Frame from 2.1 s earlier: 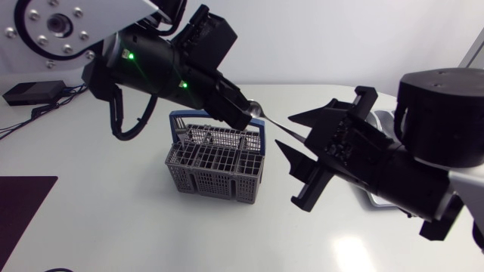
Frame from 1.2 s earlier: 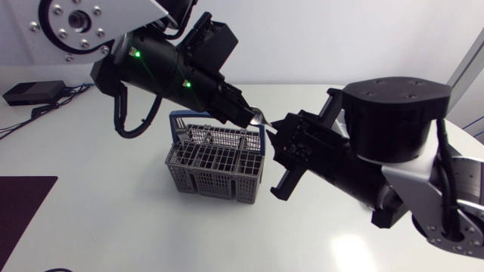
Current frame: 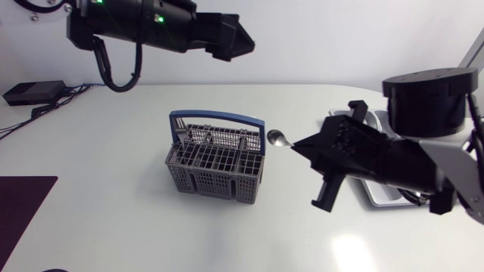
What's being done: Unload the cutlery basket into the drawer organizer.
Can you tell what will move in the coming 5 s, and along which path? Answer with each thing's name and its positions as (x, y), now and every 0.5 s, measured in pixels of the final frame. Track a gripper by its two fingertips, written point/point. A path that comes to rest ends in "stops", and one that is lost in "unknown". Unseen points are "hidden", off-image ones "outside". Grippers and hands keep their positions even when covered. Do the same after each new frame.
small metal spoon: (303, 149) (372, 161) (419, 176) (437, 183) (430, 188) stops
robot's left gripper: (220, 41)/(254, 47) (162, 50)/(193, 65) (150, 84)/(177, 106) (157, 96)/(183, 122) (150, 102)/(176, 129) (146, 118)/(171, 145) (147, 120)/(169, 146) (150, 116)/(171, 142) (159, 120)/(176, 145) (155, 123)/(171, 147) (152, 125)/(167, 147)
robot's right gripper: (294, 149)/(294, 149) (361, 163)/(361, 163) (415, 177)/(415, 176) (433, 186)/(432, 186) (421, 195)/(420, 185) (413, 164)/(415, 143) (324, 161)/(330, 137) (262, 168)/(271, 144) (226, 157)/(239, 136) (193, 156)/(207, 138) (179, 143)/(193, 127)

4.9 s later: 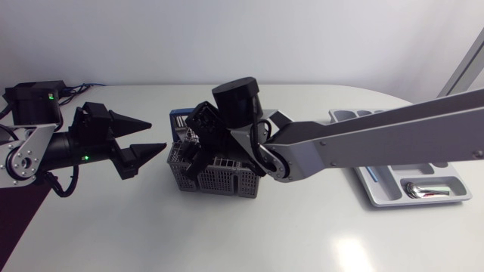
metal fork: (188, 143) (187, 142) hidden hidden hidden hidden hidden (172, 139) (171, 134) (172, 130) (175, 122)
robot's left gripper: (152, 124)/(167, 147) (152, 118)/(168, 142) (140, 122)/(157, 143) (133, 124)/(150, 146) (131, 128)/(148, 149) (132, 129)/(148, 151) (131, 128)/(148, 150) (133, 129)/(149, 151) (134, 128)/(151, 150) (150, 143)/(163, 167) (162, 155)/(172, 181)
robot's right gripper: (180, 145)/(194, 129) (174, 146)/(189, 129) (178, 139)/(193, 124) (176, 145)/(190, 133) (180, 138)/(185, 135) (185, 140)/(186, 139) (182, 140)/(182, 140) (170, 132)/(170, 131) (163, 126)/(163, 125) (165, 121)/(165, 121) (164, 115)/(164, 115)

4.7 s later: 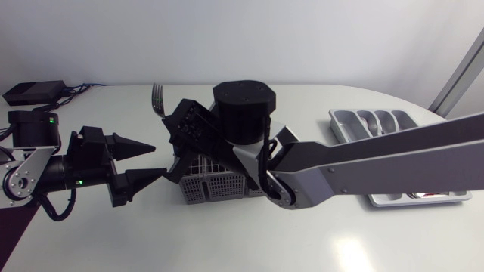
metal fork: (173, 128) (176, 118) (178, 108) (244, 73) (345, 68) (397, 98) (403, 123) (400, 127) (396, 131) (389, 135) (389, 135)
robot's left gripper: (157, 148)/(168, 173) (161, 158)/(172, 183) (157, 157)/(169, 181) (152, 142)/(167, 169) (152, 135)/(168, 161) (150, 134)/(167, 161) (151, 133)/(169, 160) (151, 131)/(170, 157) (155, 133)/(174, 159) (158, 132)/(176, 159) (156, 128)/(174, 155)
robot's right gripper: (164, 119)/(164, 119) (165, 107)/(165, 107) (172, 101)/(172, 101) (240, 75)/(240, 75) (343, 62)/(343, 62) (393, 92)/(393, 92) (399, 113)/(399, 113) (406, 118)/(406, 118) (395, 132)/(395, 132) (382, 132)/(393, 128) (377, 83)/(394, 77)

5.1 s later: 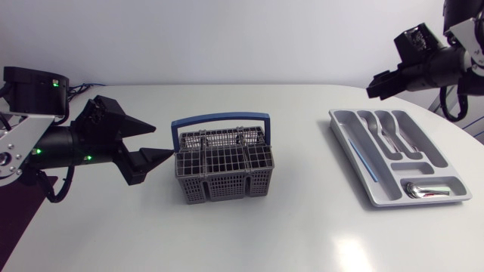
gray cutlery basket with blue handle: (223, 160) (223, 160) (224, 160) (224, 158) (226, 154) (227, 149) stops
robot's left gripper: (155, 128)/(174, 154) (149, 136)/(169, 160) (160, 148)/(174, 166) (181, 156)/(183, 159) (184, 148)/(186, 150) (167, 124)/(170, 127) (188, 133)/(190, 136) (191, 141)/(194, 144) (158, 111)/(163, 114) (113, 97)/(142, 115) (90, 95)/(130, 114)
robot's right gripper: (365, 92)/(381, 85) (303, 137)/(315, 127) (284, 149)/(287, 147) (274, 161)/(274, 161) (273, 155)/(273, 155) (283, 136)/(283, 136) (264, 139)/(264, 139) (261, 147)/(261, 147) (289, 112)/(289, 112) (333, 123)/(360, 110) (370, 115)/(416, 101)

